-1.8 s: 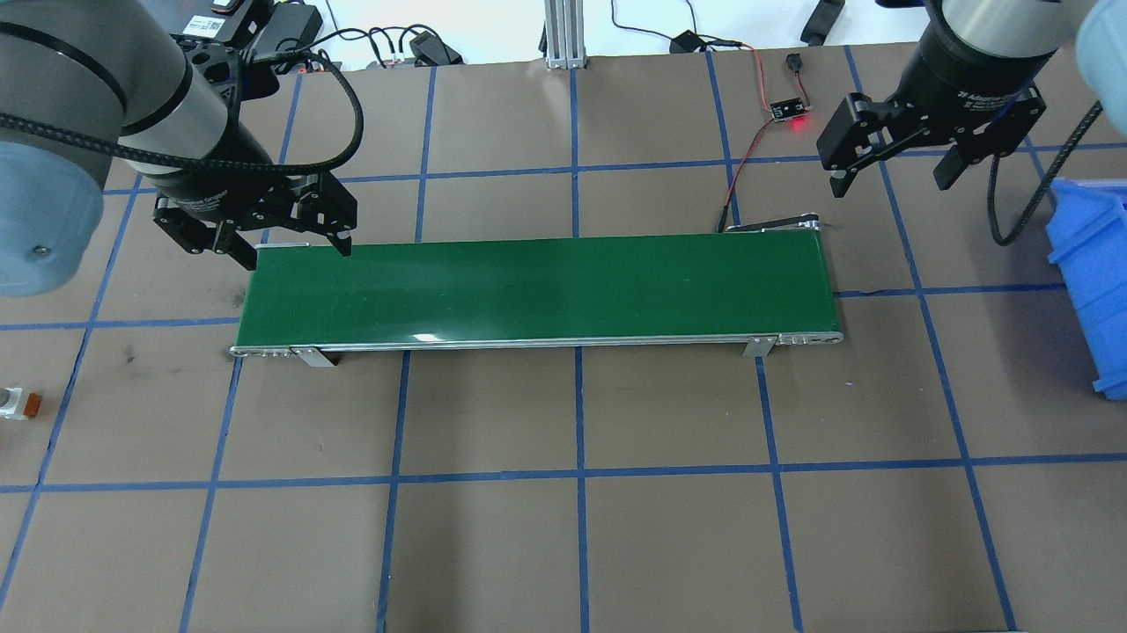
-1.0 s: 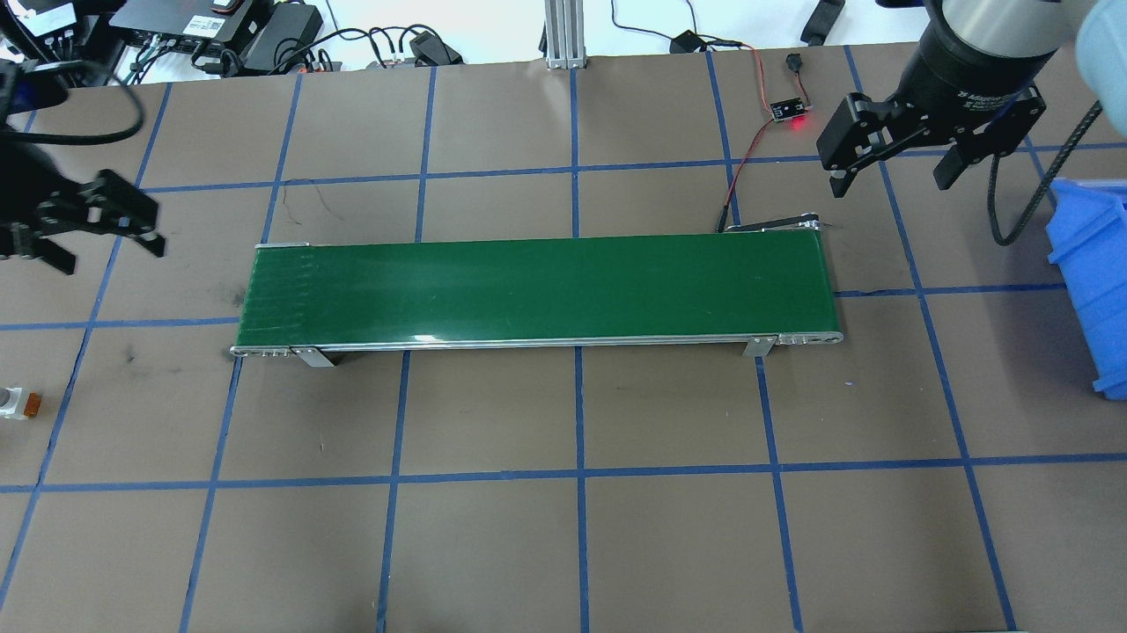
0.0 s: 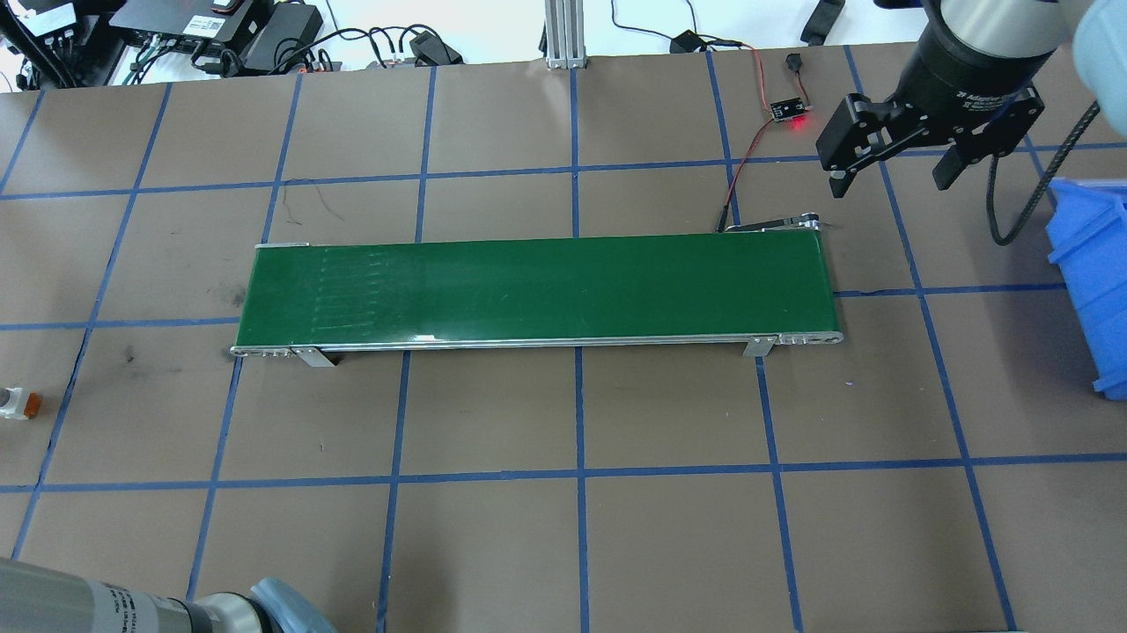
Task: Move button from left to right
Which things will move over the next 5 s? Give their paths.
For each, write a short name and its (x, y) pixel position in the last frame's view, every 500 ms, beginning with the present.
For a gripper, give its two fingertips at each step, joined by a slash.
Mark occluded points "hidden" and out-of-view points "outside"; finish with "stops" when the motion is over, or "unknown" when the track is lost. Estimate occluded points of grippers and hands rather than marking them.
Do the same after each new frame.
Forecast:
green push button with white and orange base: (14, 403) (14, 403) (14, 403) (14, 403) (13, 402) (6, 391) (92, 323) (172, 277) (230, 277) (260, 276) (289, 274)
left gripper: outside (0, 394)/(21, 378) (0, 403)/(39, 386) (0, 410)/(45, 394) (3, 409)/(30, 402) (5, 395)/(14, 388) (86, 327)/(109, 322) (164, 282)/(197, 279) (221, 281)/(254, 278) (244, 279)/(280, 275) (226, 276)/(294, 264)

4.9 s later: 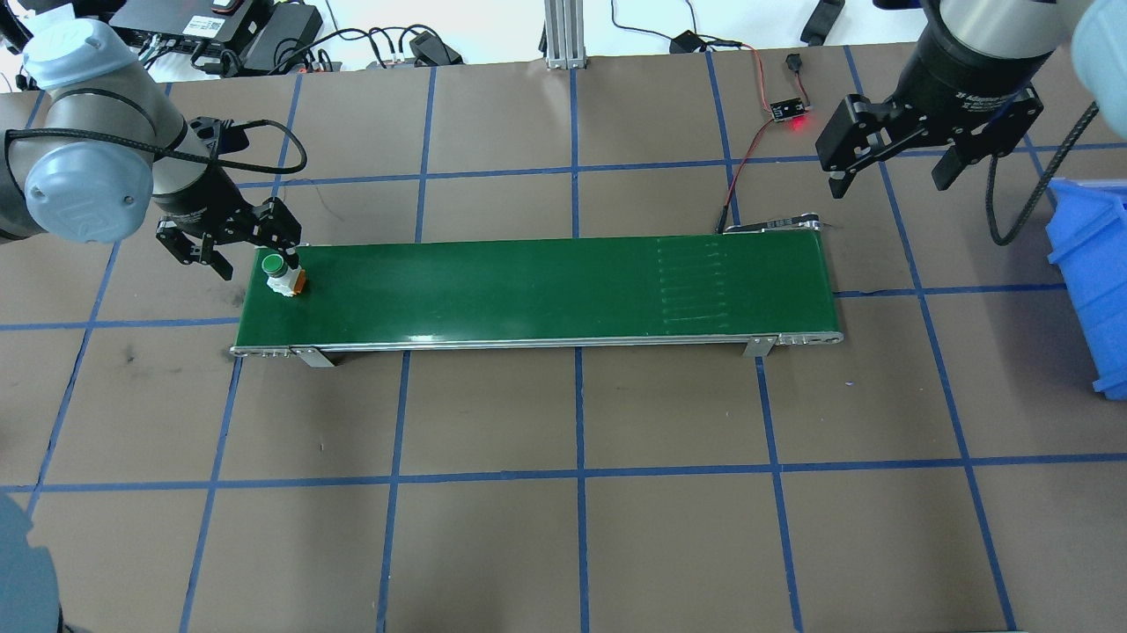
green push button with white and orange base: (284, 274) (322, 273) (361, 272) (401, 271) (441, 270) (481, 269) (521, 268) (560, 267) (601, 265) (643, 265) (684, 264)
left gripper: (227, 278)/(294, 265) (217, 262)/(295, 251) (204, 252)/(292, 243) (196, 258)/(286, 250) (212, 261)/(297, 250) (217, 263)/(302, 253) (217, 261)/(301, 254) (213, 254)/(298, 247) (214, 252)/(298, 247) (221, 256)/(305, 249) (226, 252)/(310, 245)
right gripper: (838, 195)/(942, 186) (838, 195)/(942, 186) (838, 195)/(942, 186) (838, 196)/(942, 187) (836, 202)/(937, 196) (819, 221)/(915, 217) (791, 220)/(876, 220) (775, 187)/(857, 192) (763, 181)/(844, 194) (737, 199)/(816, 214) (702, 206)/(779, 222)

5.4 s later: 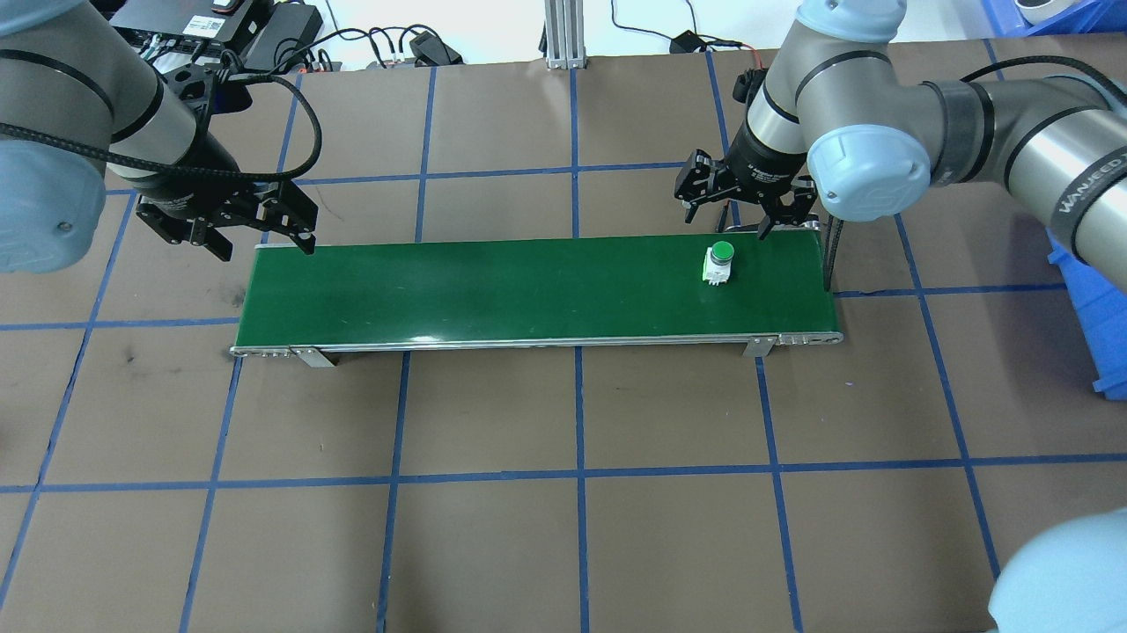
green push button with white and orange base: (718, 262) (758, 260) (802, 247) (953, 177) hidden hidden hidden hidden hidden hidden hidden
left gripper: (227, 258)/(310, 251) (234, 267)/(315, 260) (240, 270)/(321, 263) (243, 264)/(324, 257) (245, 271)/(325, 265) (248, 279)/(326, 274) (250, 278)/(328, 272) (243, 276)/(323, 271) (218, 280)/(304, 277) (194, 285)/(287, 282) (192, 282)/(285, 280)
right gripper: (688, 222)/(763, 236) (717, 251)/(782, 260) (785, 246)/(818, 246) (929, 179)/(966, 174) outside outside outside outside outside outside (888, 207)/(979, 181)

